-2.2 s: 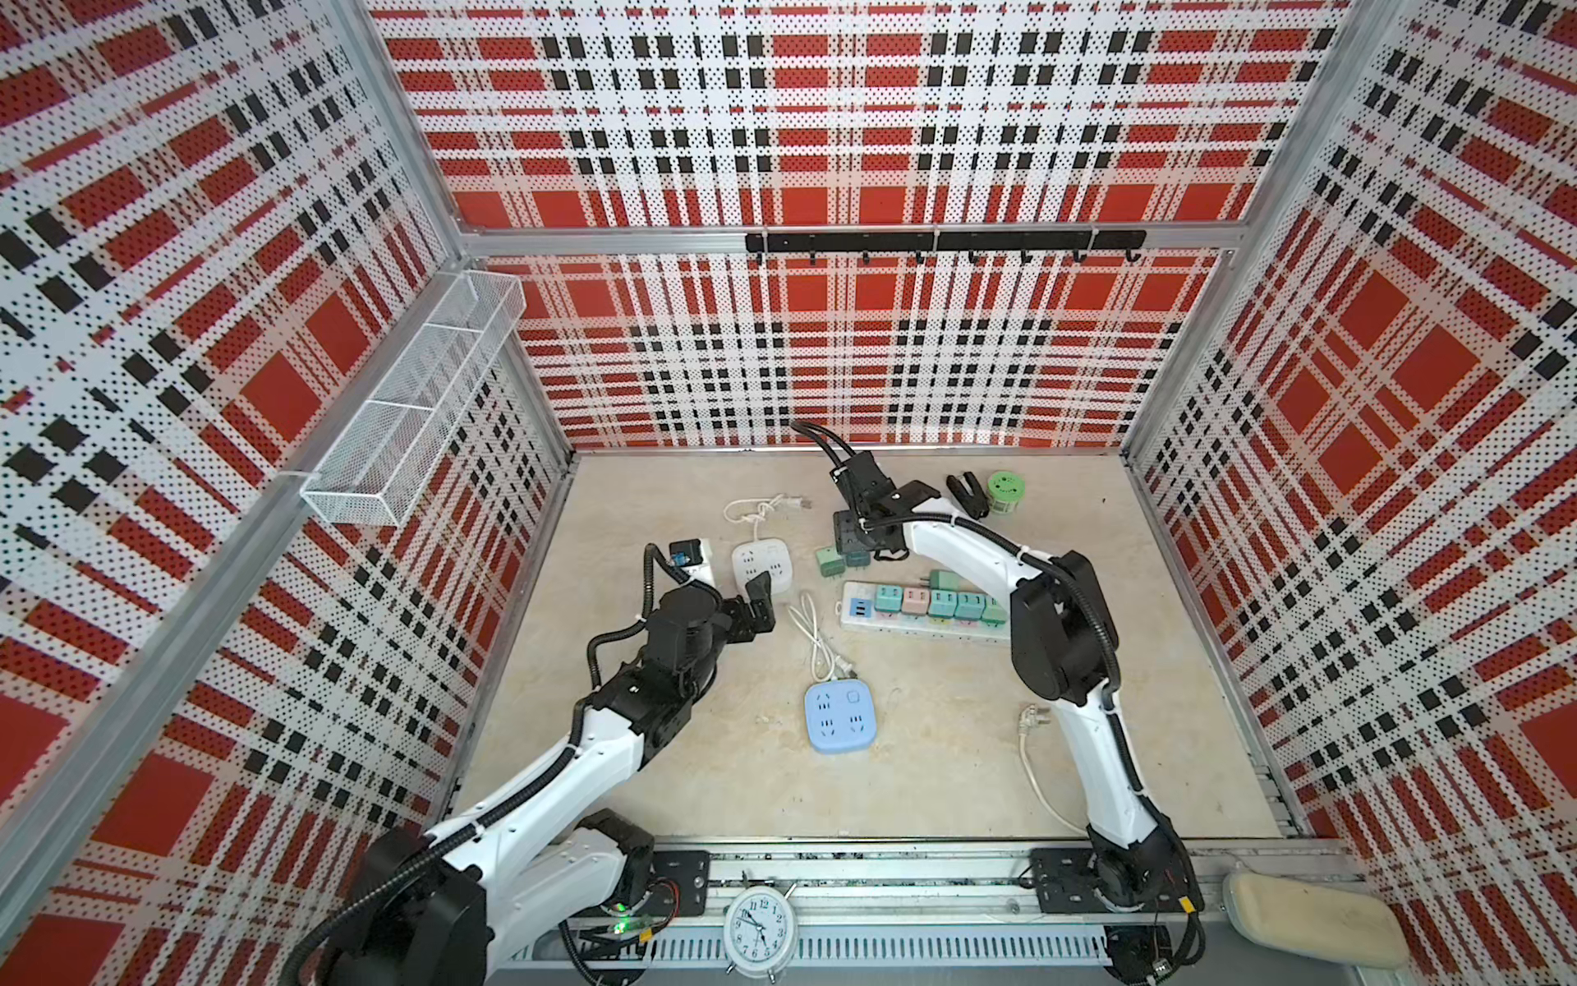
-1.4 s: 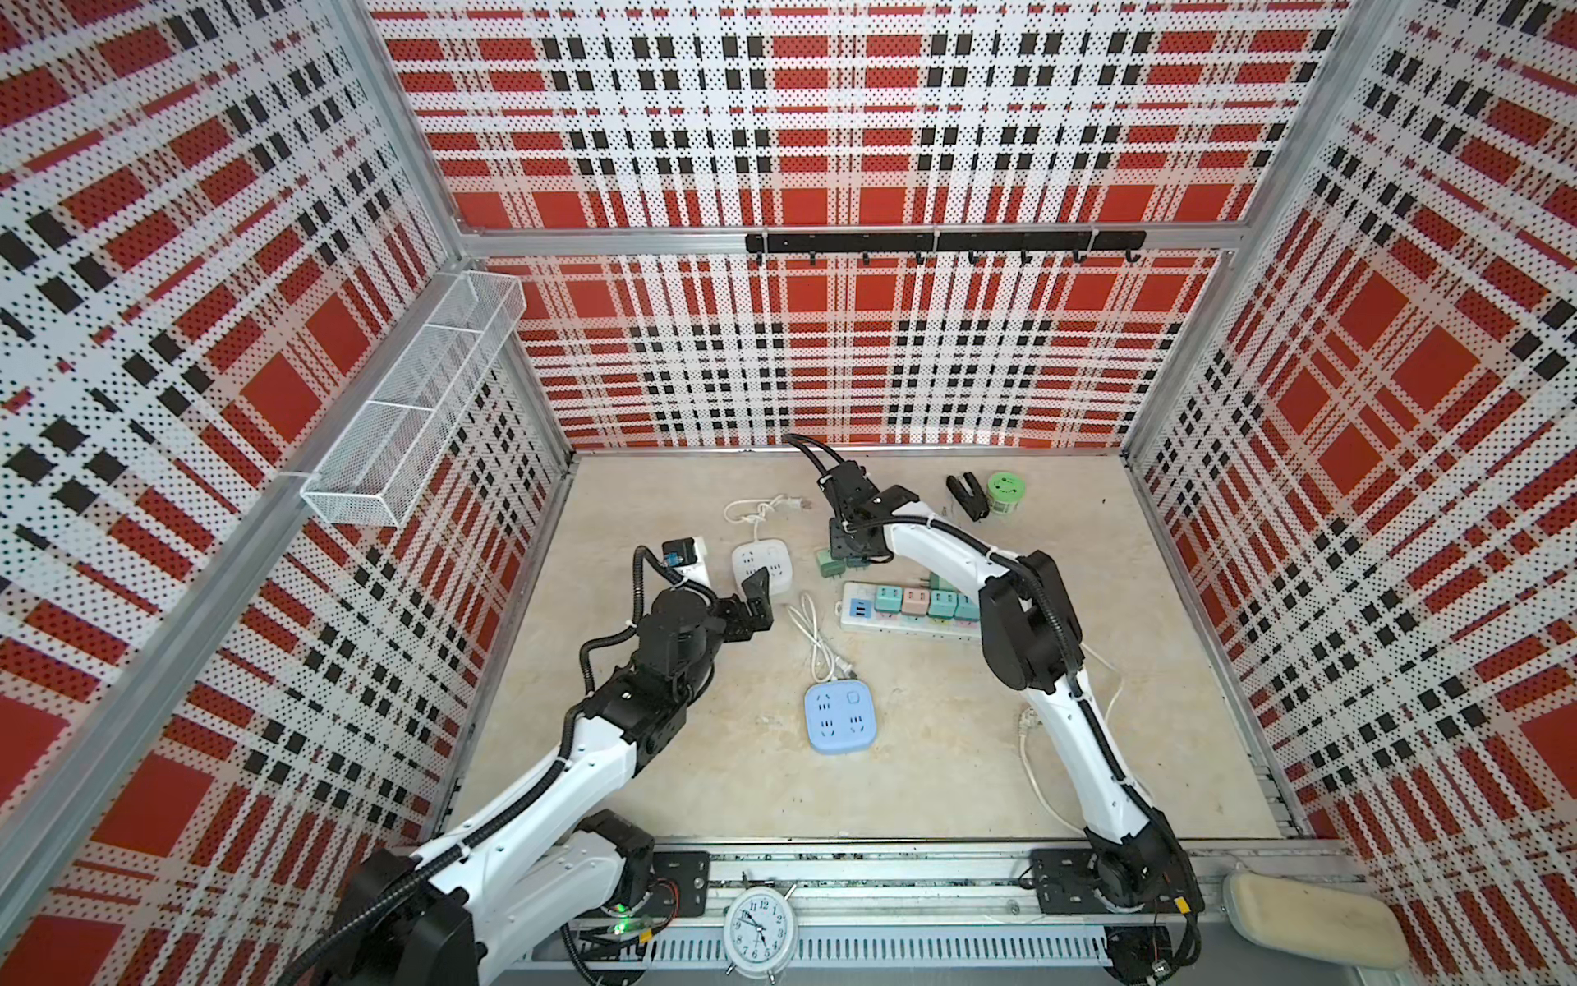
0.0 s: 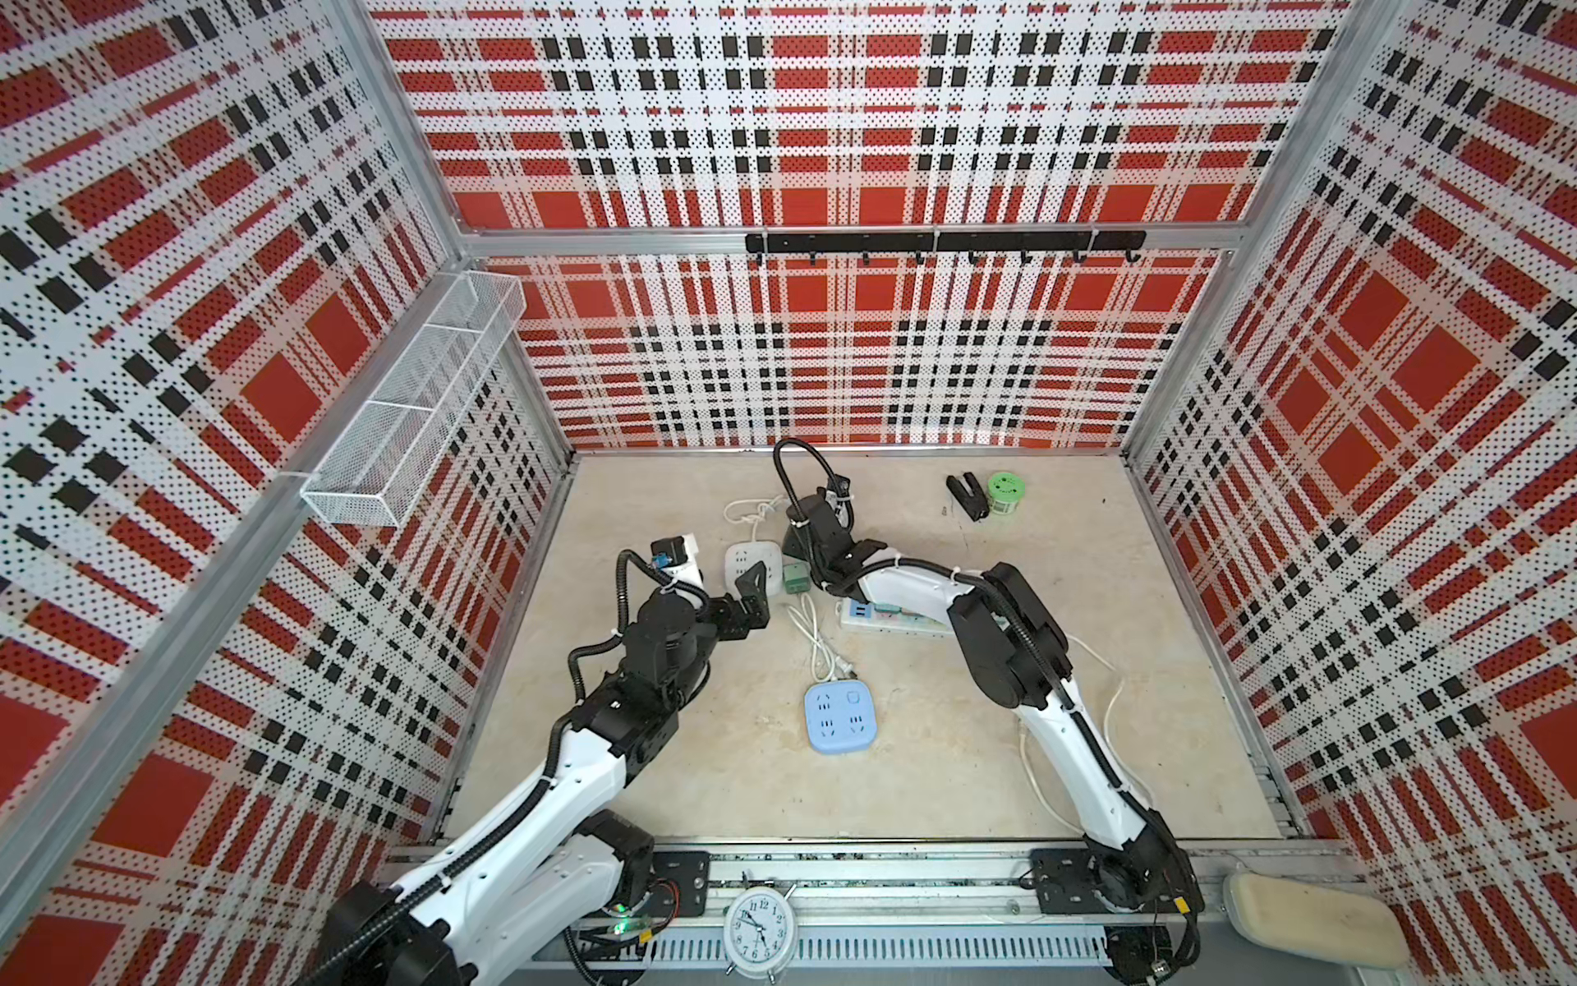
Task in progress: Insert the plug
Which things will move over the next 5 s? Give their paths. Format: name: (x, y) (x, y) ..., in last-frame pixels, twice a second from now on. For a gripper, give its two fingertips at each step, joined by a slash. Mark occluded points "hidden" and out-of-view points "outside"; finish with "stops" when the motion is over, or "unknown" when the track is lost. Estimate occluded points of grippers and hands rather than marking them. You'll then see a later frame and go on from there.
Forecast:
teal plug adapter: hidden hidden hidden hidden (836, 547) (894, 619) (924, 640) stops
robot's left gripper: (702, 572)/(760, 566) (683, 580)/(741, 569) (685, 581)/(742, 570) (685, 581)/(742, 570) (724, 580)/(781, 584) (810, 580)/(850, 609) (875, 601)/(903, 643) (907, 624)/(931, 665) (913, 633)/(933, 666) (926, 638)/(941, 662) (928, 637)/(940, 654)
robot's right gripper: (796, 520)/(815, 527) (777, 500)/(797, 506) (749, 493)/(769, 496) (769, 525)/(791, 526) (826, 549)/(849, 541) (885, 637)/(905, 616) (910, 650)/(929, 626) stops

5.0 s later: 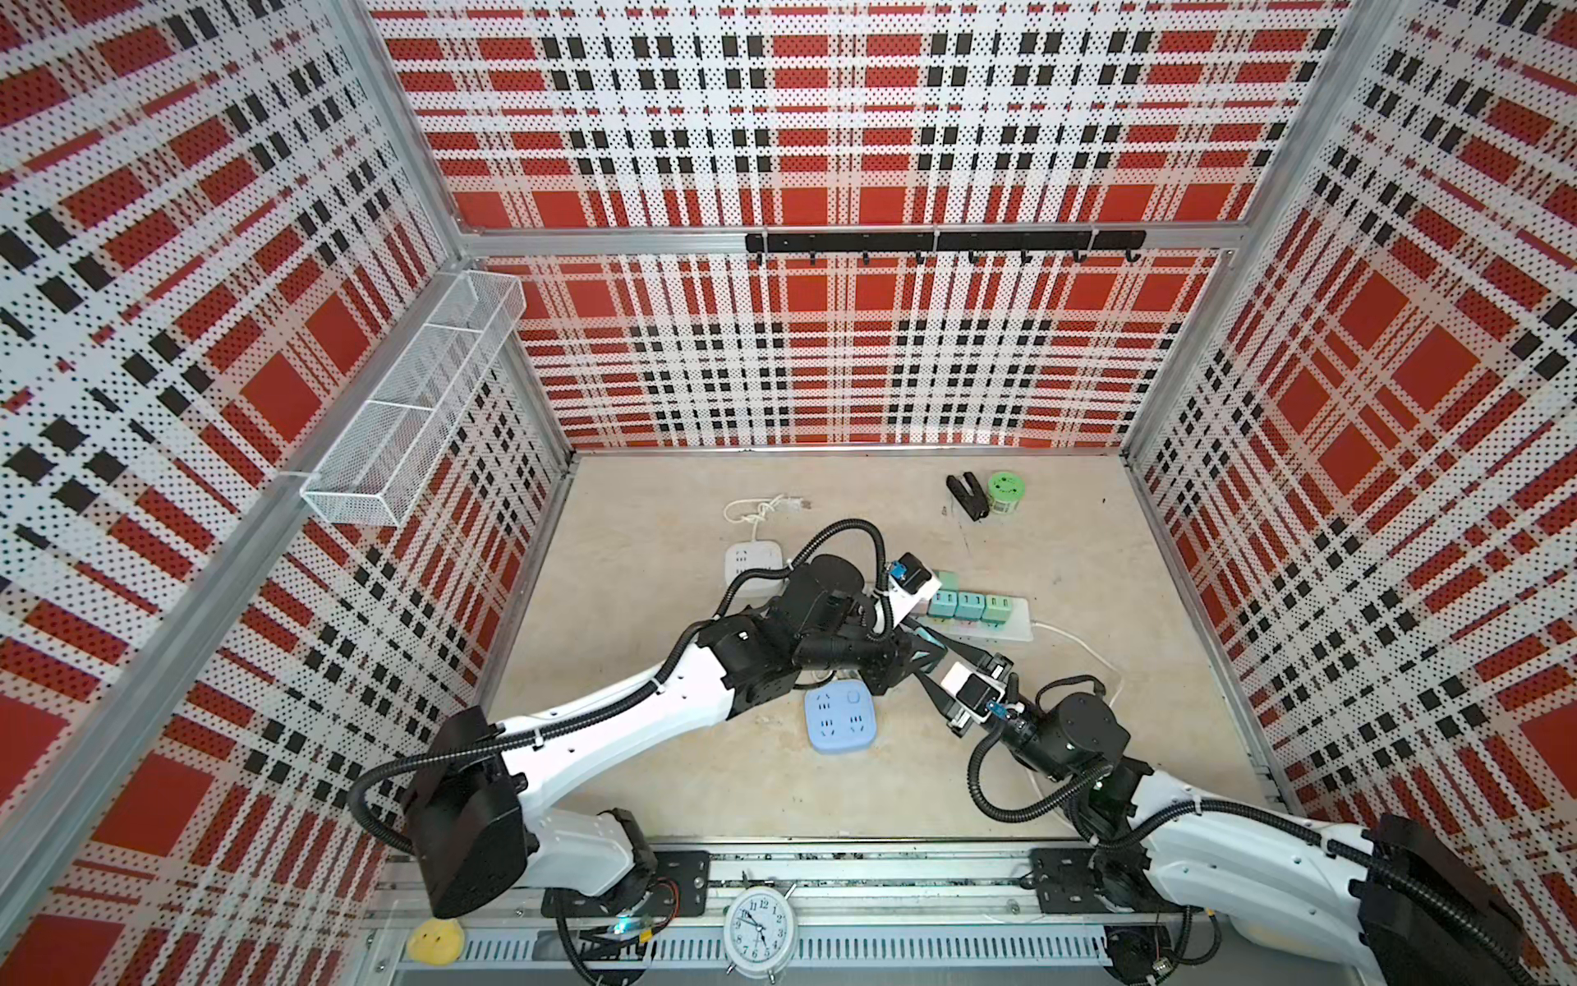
robot's left gripper: (928, 637)/(940, 654) (855, 615)/(868, 630) (861, 643)/(868, 661) (867, 671)/(872, 689) (865, 703)/(868, 722) (866, 710)/(869, 729) (867, 706)/(870, 725) (867, 705)/(869, 723) (867, 701)/(871, 718) (882, 696)/(885, 713) (890, 705)/(893, 723)
robot's right gripper: (905, 660)/(924, 632) (907, 672)/(955, 615) (996, 593)/(1062, 585) (1065, 601)/(1124, 622) (1062, 606)/(1116, 628) stops

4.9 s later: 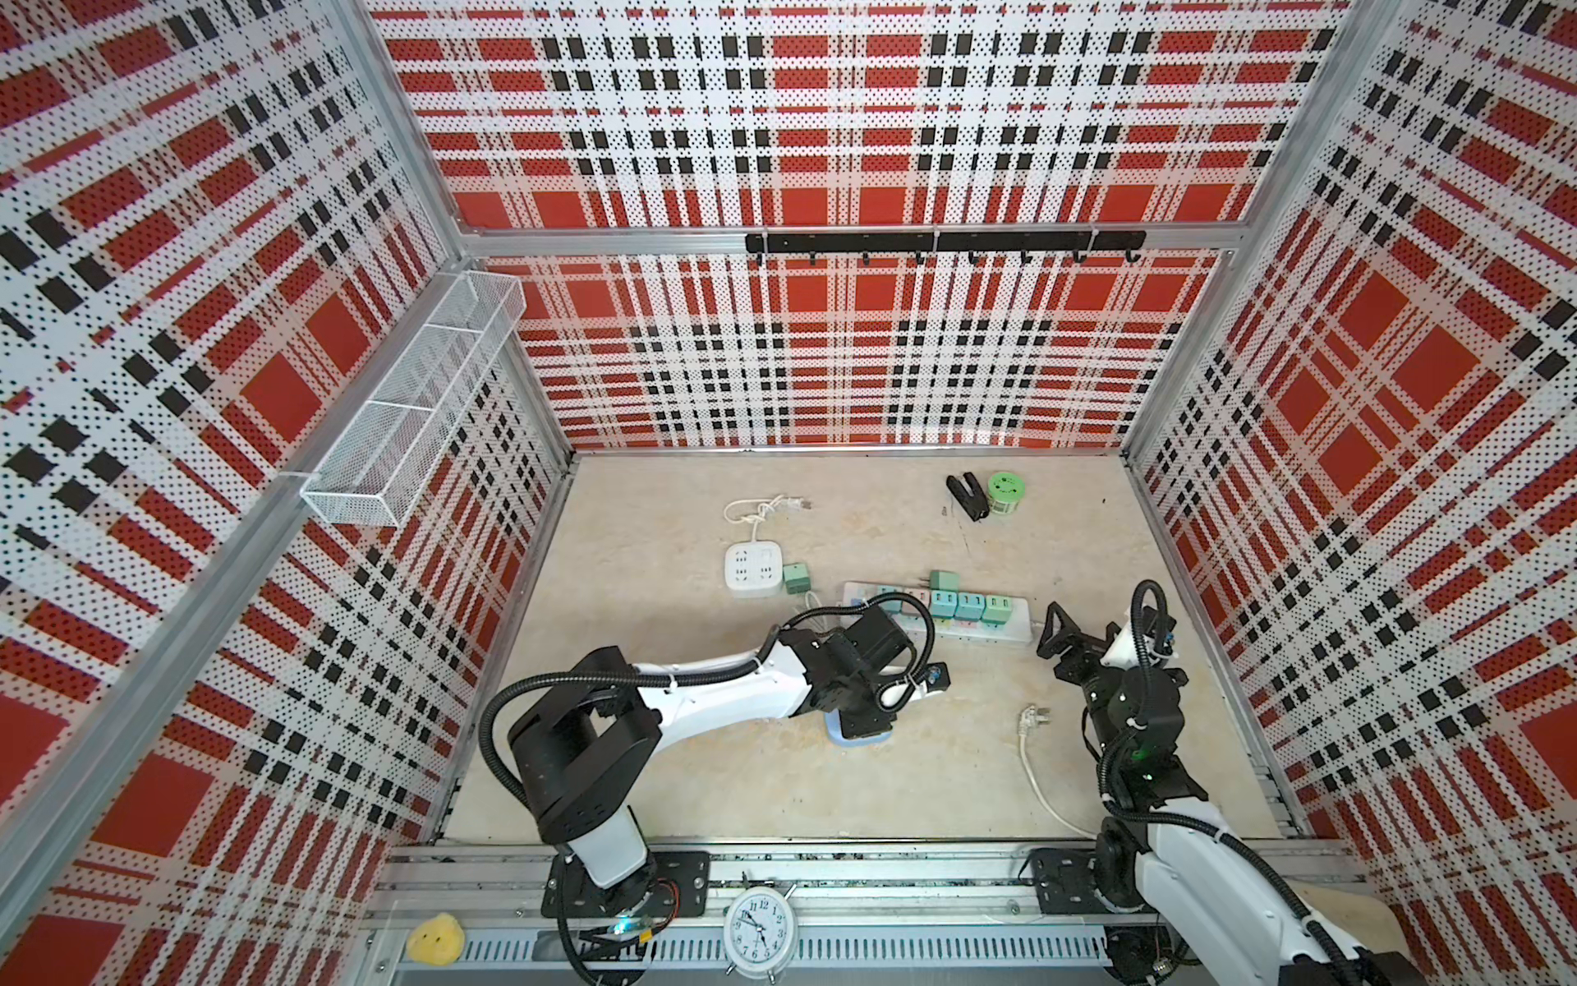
robot's left gripper: (888, 703)/(890, 721) (886, 698)/(892, 724) (837, 636)/(870, 700) (675, 598)/(745, 604) (659, 609)/(725, 603) (658, 608)/(722, 599) (658, 608)/(721, 599) (658, 609)/(721, 599) (658, 609)/(722, 599) (658, 608)/(722, 599) (672, 590)/(733, 584)
robot's right gripper: (1056, 605)/(1109, 625) (1056, 605)/(1109, 625) (1054, 607)/(1106, 627) (990, 577)/(1039, 583) (846, 549)/(906, 548) (797, 547)/(848, 538) (788, 565)/(822, 558) (785, 577)/(820, 568) (785, 581)/(817, 573) (790, 580)/(811, 575) (800, 568)/(822, 562)

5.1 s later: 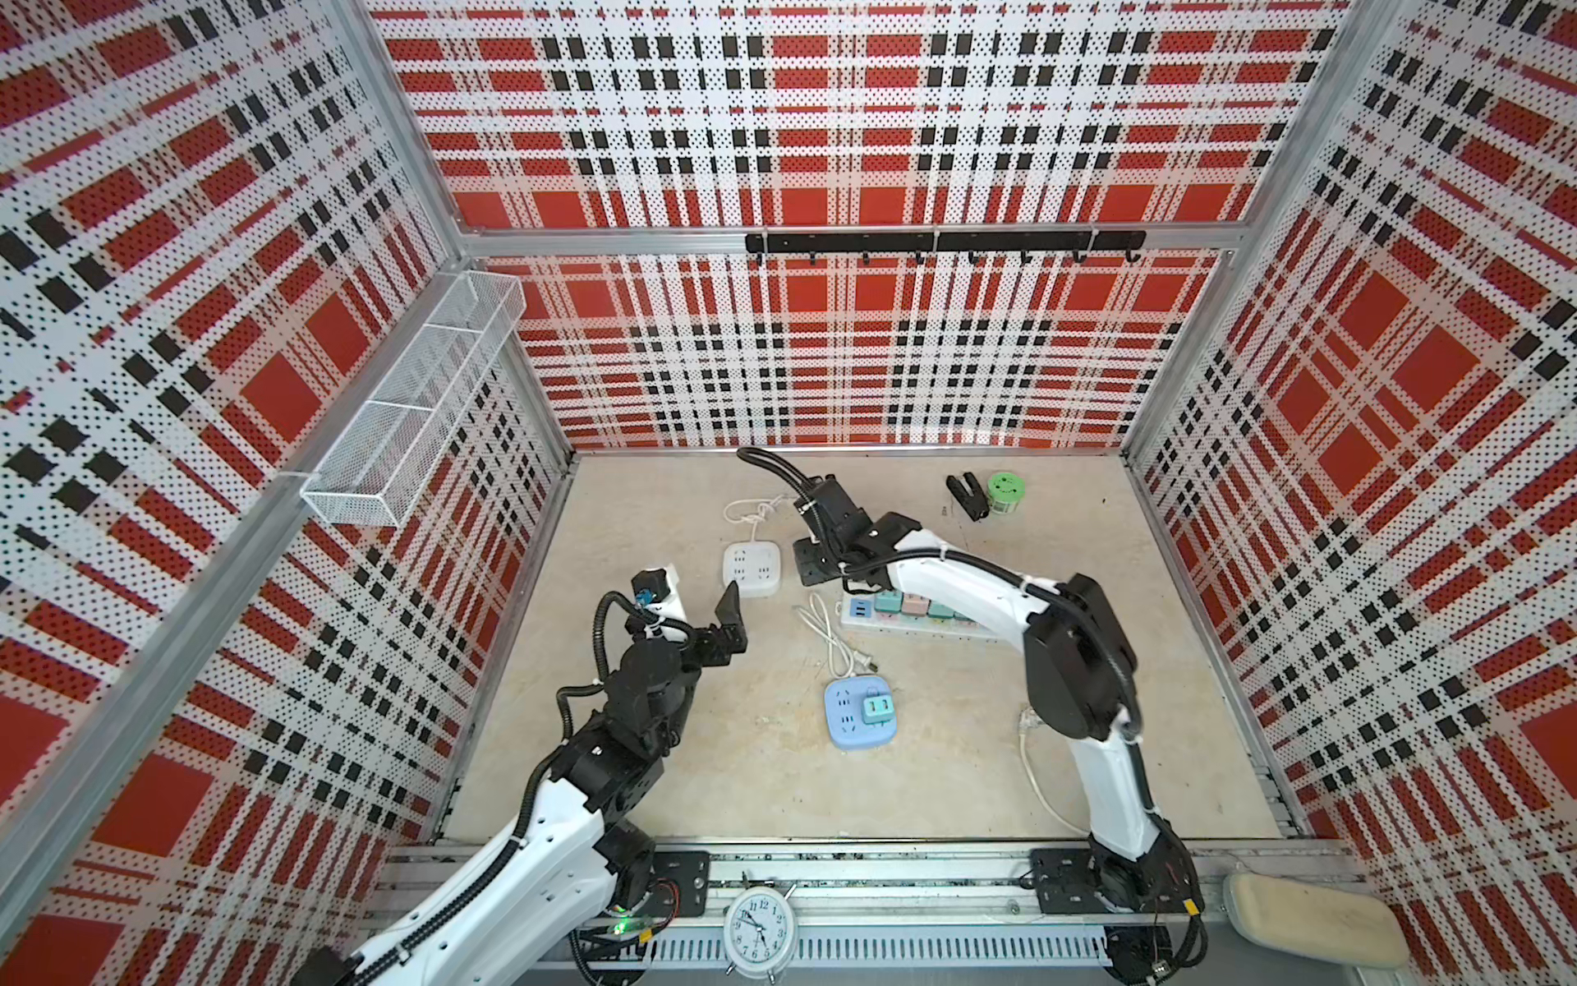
light green plug adapter: hidden (859, 568) (890, 615) (878, 643) (858, 650) (857, 647) (859, 642) (856, 650) (855, 663) hidden hidden
robot's left gripper: (675, 590)/(734, 586) (734, 596)/(781, 611) (799, 608)/(835, 638) (837, 622)/(865, 656) (851, 628)/(877, 662) (863, 634)/(882, 660) (869, 640)/(876, 650) (850, 632)/(860, 646) (858, 661)/(866, 676) (858, 676)/(863, 693) (843, 701)/(845, 719)
robot's right gripper: (802, 557)/(824, 551) (857, 589)/(879, 578) (884, 631)/(904, 612) (864, 661)/(881, 636) (843, 674)/(859, 647) (846, 671)/(862, 644) (849, 659)/(869, 634) (859, 670)/(908, 617) (950, 621)/(1016, 598) (1011, 603)/(1075, 606) (1004, 605)/(1066, 606)

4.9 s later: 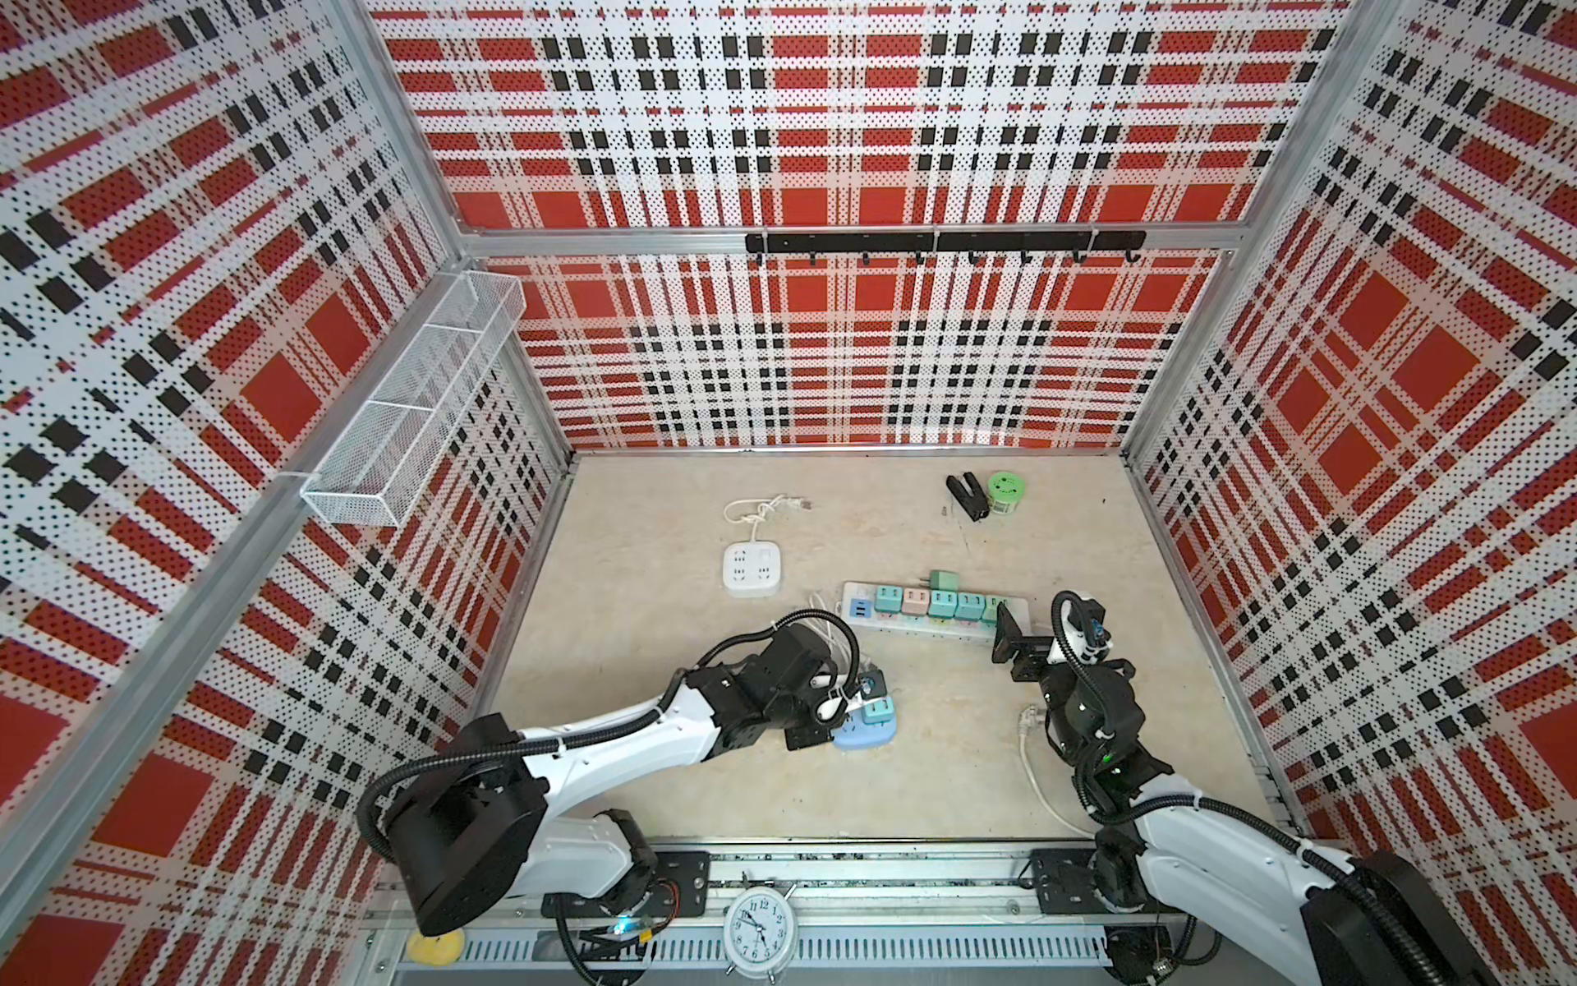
teal plug adapter: (877, 707) (878, 707) (881, 707) (890, 703) (894, 699) (896, 696) (898, 695) (901, 694) (918, 702) (939, 725) (939, 725)
blue square power socket: (860, 712) (861, 712) (863, 712) (870, 710) (874, 708) (877, 707) (879, 707) (882, 707) (900, 714) (919, 735) (919, 735)
robot's left gripper: (843, 699)/(846, 716) (855, 703)/(857, 721) (862, 710)/(864, 727) (871, 699)/(874, 716) (872, 700)/(875, 716) (874, 696)/(880, 711) (875, 701)/(881, 716) (876, 700)/(882, 716) (895, 712)/(902, 727) (911, 726)/(926, 764) (881, 632)/(924, 686)

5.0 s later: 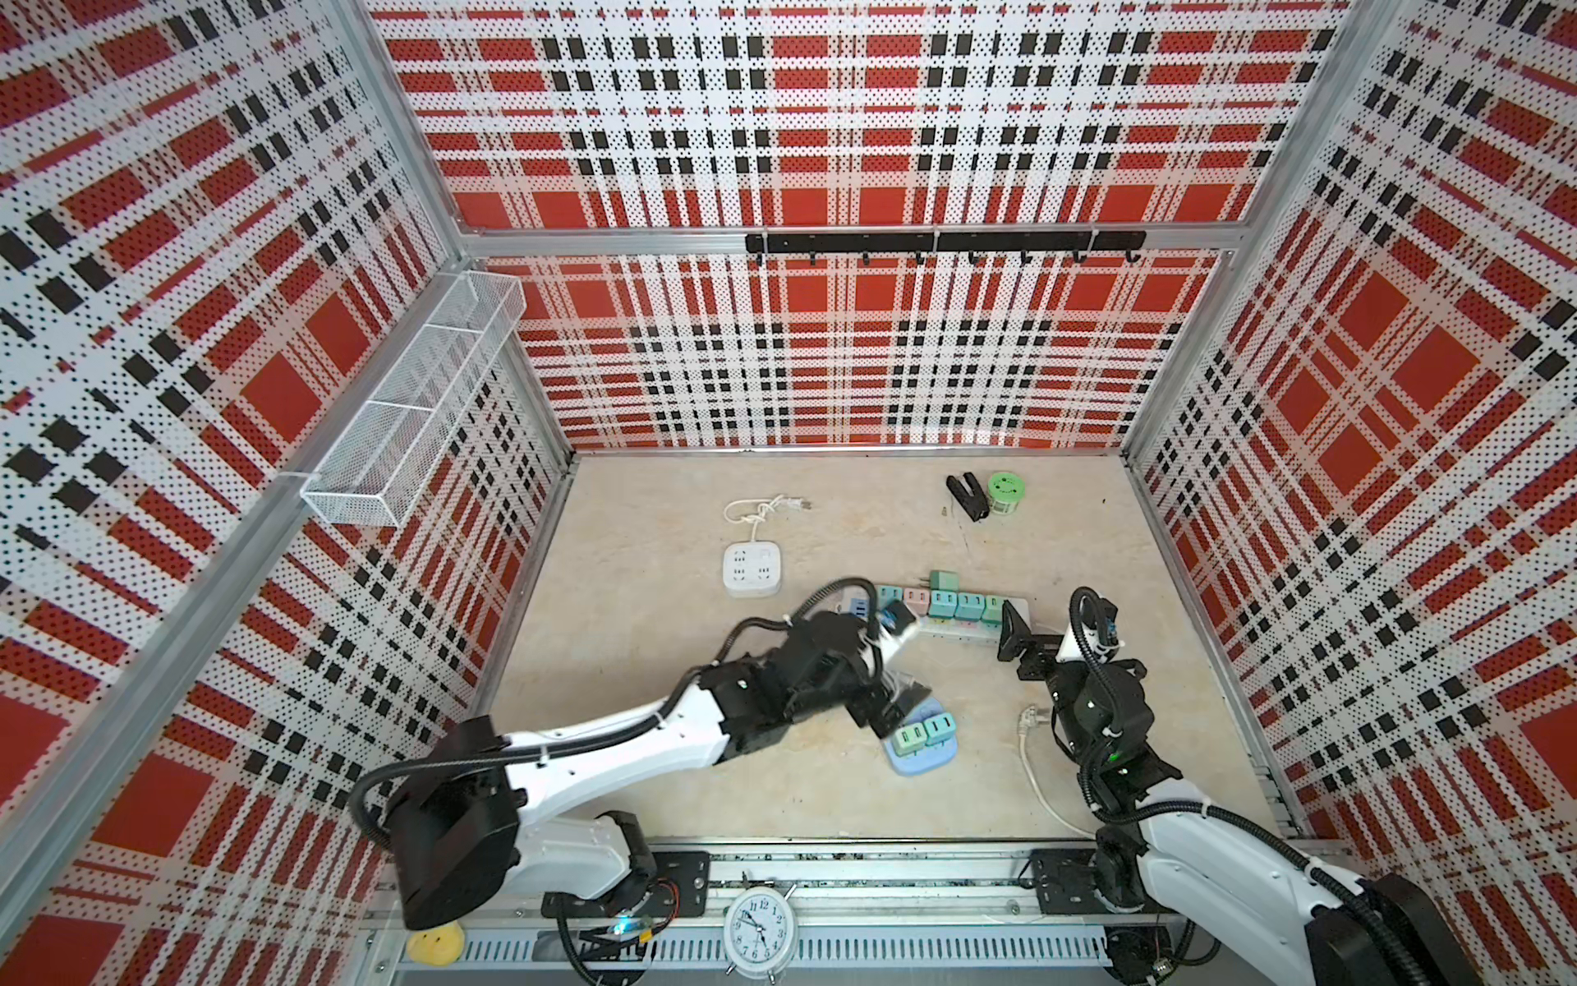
white square power socket: (752, 567) hidden (752, 567) (752, 568) (755, 576) (768, 594) (787, 609) (798, 616) stops
green plug adapter: (944, 579) (944, 579) (944, 579) (944, 579) (944, 579) (944, 579) (944, 579) (944, 579) (928, 578) (899, 575) (876, 572)
robot's left gripper: (881, 631)/(924, 685) (753, 542)/(810, 545) (744, 507)/(798, 500) (739, 526)/(790, 524) (730, 548)/(780, 542) (755, 582)/(807, 573) (756, 598)/(810, 590) (727, 574)/(780, 573) stops
robot's right gripper: (1010, 602)/(1070, 606) (1004, 606)/(1064, 609) (1002, 602)/(1061, 605) (999, 600)/(1059, 602) (999, 599)/(1059, 602) (1024, 554)/(1081, 574) (979, 513)/(1039, 529) (954, 526)/(1006, 541) (928, 563)/(974, 580) (864, 554)/(907, 568) (835, 545)/(877, 554)

